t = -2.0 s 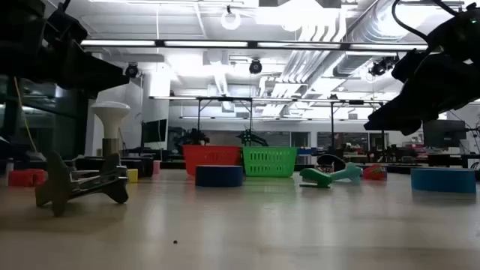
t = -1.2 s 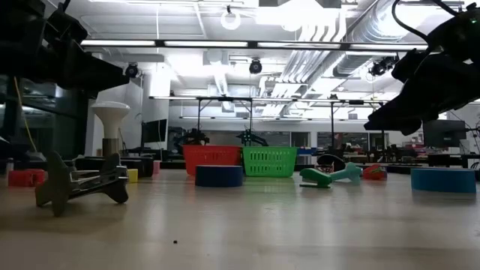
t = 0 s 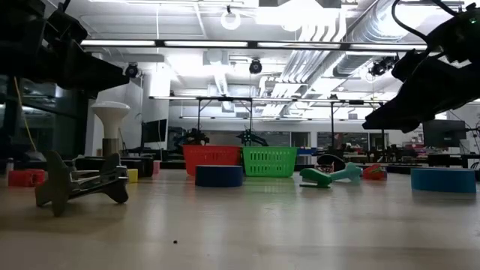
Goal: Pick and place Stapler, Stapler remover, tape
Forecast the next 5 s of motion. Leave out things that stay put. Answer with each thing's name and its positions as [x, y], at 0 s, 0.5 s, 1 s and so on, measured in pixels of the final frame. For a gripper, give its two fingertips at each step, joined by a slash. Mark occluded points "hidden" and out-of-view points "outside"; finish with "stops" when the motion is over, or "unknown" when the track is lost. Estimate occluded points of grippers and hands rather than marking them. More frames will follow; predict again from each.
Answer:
robot's right gripper: [366, 121]/[363, 127] [363, 114]/[359, 117] [355, 102]/[357, 112] [367, 105]/[378, 112] [343, 97]/[353, 107] [347, 136]/[360, 144] [347, 136]/[361, 139] [351, 155]/[365, 154] [355, 170]/[368, 169] stops

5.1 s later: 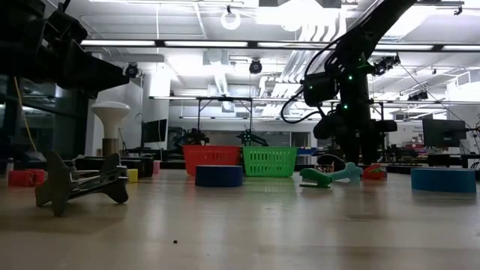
black staple remover: [363, 171] [363, 171] [363, 171] [363, 171] [333, 148] [295, 120] [267, 120] [253, 137] hidden hidden hidden
robot's right gripper: [354, 172]/[366, 170] [352, 172]/[365, 170] [351, 172]/[364, 171] [355, 178]/[363, 177] [360, 171]/[362, 170] [286, 119]/[288, 119] [242, 115]/[243, 116] [243, 132]/[244, 133] [241, 127]/[242, 128] [239, 129]/[240, 130] [243, 149]/[245, 149]

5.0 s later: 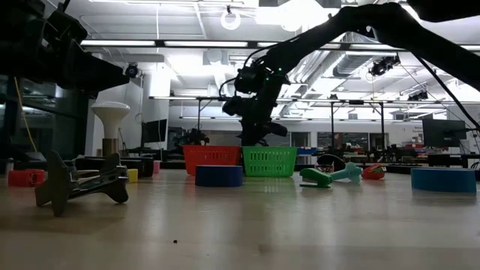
robot's right gripper: [243, 149]/[245, 149] [242, 149]/[245, 150] [243, 149]/[246, 150] [241, 148]/[248, 151] [268, 130]/[275, 132] [301, 121]/[306, 120] [300, 119]/[303, 119] [366, 131]/[372, 132] [427, 153]/[438, 155] [418, 158]/[430, 162] [437, 190]/[448, 190]

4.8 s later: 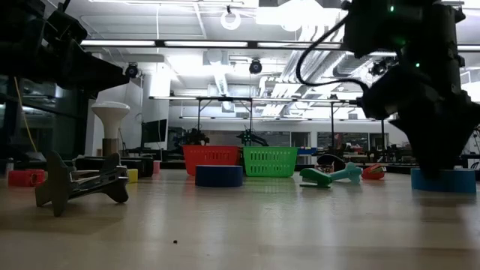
light blue tape roll: [443, 180] [450, 181] [345, 122] [299, 129] [254, 135] hidden hidden hidden hidden hidden hidden
robot's right gripper: [434, 183]/[445, 183] [440, 190]/[443, 189] [327, 124]/[329, 125] [250, 103]/[251, 104] [233, 129]/[235, 130] [244, 148]/[246, 149] [245, 148]/[247, 149] [246, 156]/[248, 156] [247, 158]/[253, 160] [244, 138]/[253, 141] [253, 115]/[261, 118]

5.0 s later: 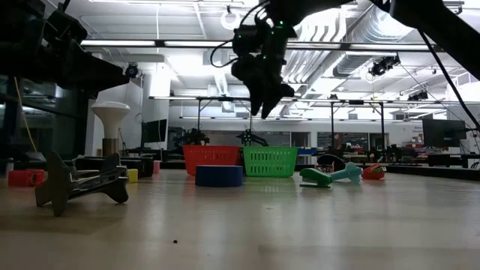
dark blue tape roll: [219, 176] [219, 176] [219, 176] [219, 176] [219, 176] [225, 176] [230, 140] [232, 118] [233, 128] [235, 139] hidden
robot's right gripper: [253, 115]/[261, 118] [239, 98]/[240, 104] [206, 111]/[207, 116] [210, 149]/[211, 152] [215, 166]/[216, 165] [230, 192]/[231, 190] [237, 150]/[236, 150] [216, 116]/[217, 116] [219, 120]/[220, 120] [225, 138]/[226, 138] [223, 138]/[226, 140]

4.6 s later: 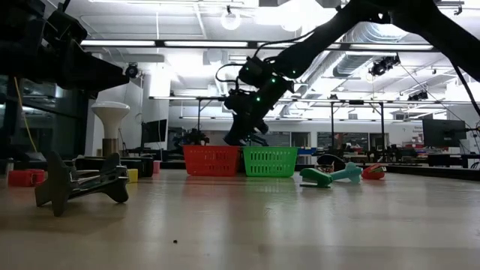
robot's left gripper: [128, 79]/[122, 72] [128, 79]/[122, 72] [128, 79]/[122, 72] [128, 79]/[122, 72] [128, 79]/[122, 72] [128, 79]/[122, 72] [128, 78]/[122, 72] [130, 74]/[125, 65] [126, 89]/[124, 81] [124, 88]/[125, 82] [129, 95]/[129, 91]
robot's right gripper: [226, 140]/[227, 140] [223, 138]/[226, 140] [225, 139]/[231, 141] [236, 123]/[241, 125] [243, 123]/[247, 125] [246, 98]/[250, 101] [293, 81]/[295, 87] [337, 83]/[336, 92] [357, 105]/[351, 112] [361, 92]/[353, 99] [366, 76]/[358, 82]

